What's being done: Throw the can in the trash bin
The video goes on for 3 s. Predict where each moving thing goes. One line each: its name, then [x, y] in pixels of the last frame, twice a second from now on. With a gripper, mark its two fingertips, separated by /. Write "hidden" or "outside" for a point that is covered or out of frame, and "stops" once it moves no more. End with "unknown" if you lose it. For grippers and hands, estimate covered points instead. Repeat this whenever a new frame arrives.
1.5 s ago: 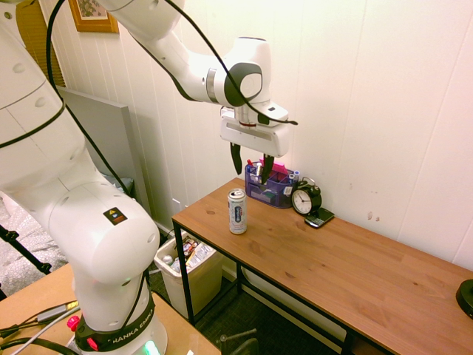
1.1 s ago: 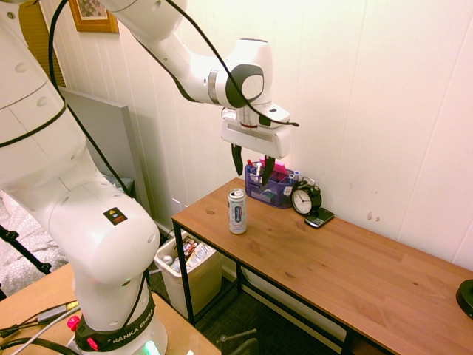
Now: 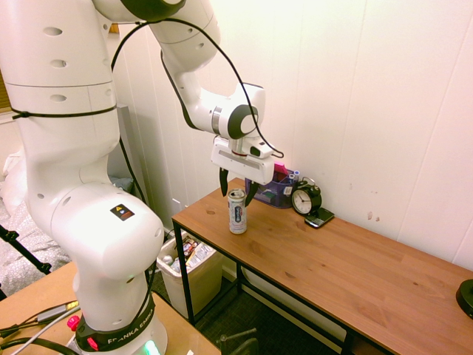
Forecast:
white drink can: [237, 212] [238, 212] [228, 201] [208, 180] [185, 160] [182, 169] [185, 206]
gripper: [247, 206]/[226, 197] [249, 204]/[231, 195] [249, 199]/[236, 193] [210, 144]/[197, 142] [191, 148]/[178, 147] [187, 148]/[174, 147] [189, 147]/[173, 146]

